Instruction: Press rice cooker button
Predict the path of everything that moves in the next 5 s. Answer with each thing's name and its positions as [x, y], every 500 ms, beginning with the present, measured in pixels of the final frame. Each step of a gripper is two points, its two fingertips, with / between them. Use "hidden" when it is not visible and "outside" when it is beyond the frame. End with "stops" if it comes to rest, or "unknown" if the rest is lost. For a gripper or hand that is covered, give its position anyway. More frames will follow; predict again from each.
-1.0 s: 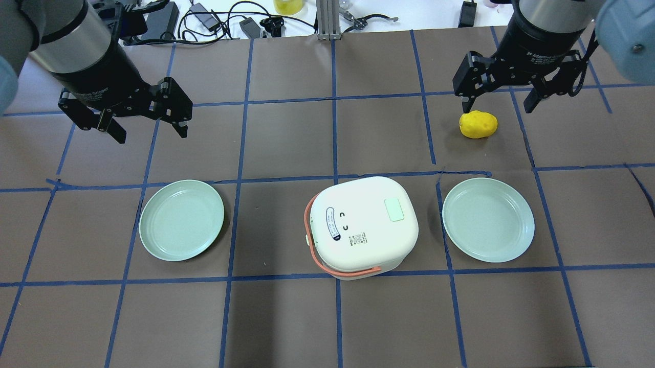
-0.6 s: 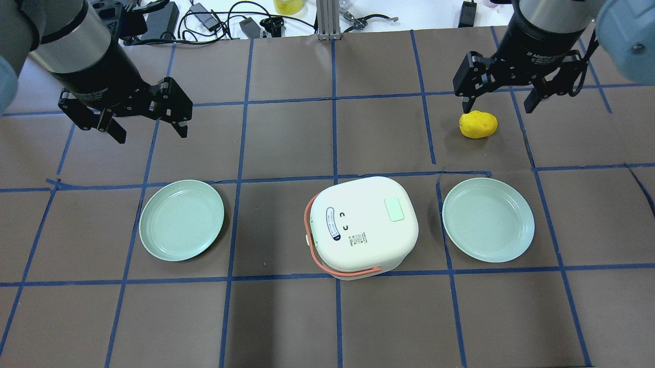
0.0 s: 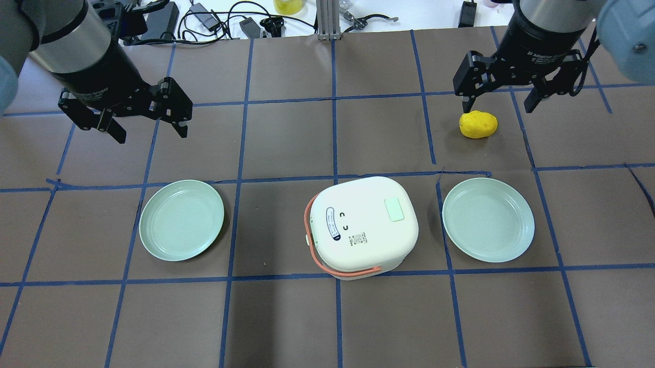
robot's right gripper: [468, 108]/[525, 108] [468, 109]/[526, 109] [468, 110]/[523, 110] [475, 114]/[508, 114] [464, 128]/[465, 128] [433, 164]/[433, 164] [409, 190]/[410, 190] [402, 203]/[402, 203] stops

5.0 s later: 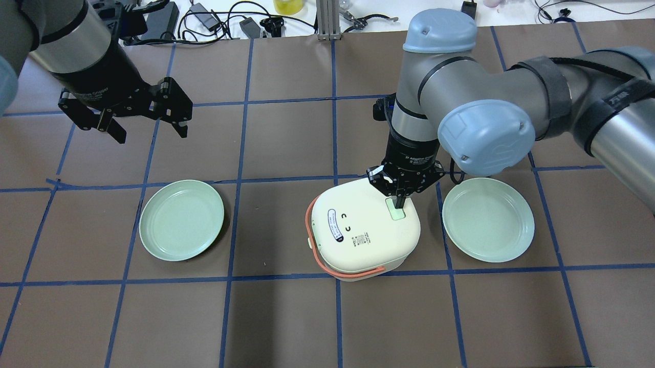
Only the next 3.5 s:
robot's right gripper: [398, 204]/[399, 204] [392, 171]/[403, 170] [391, 118]/[441, 115] [433, 87]/[491, 84] [463, 82]/[522, 78] [470, 81]/[529, 77] stops

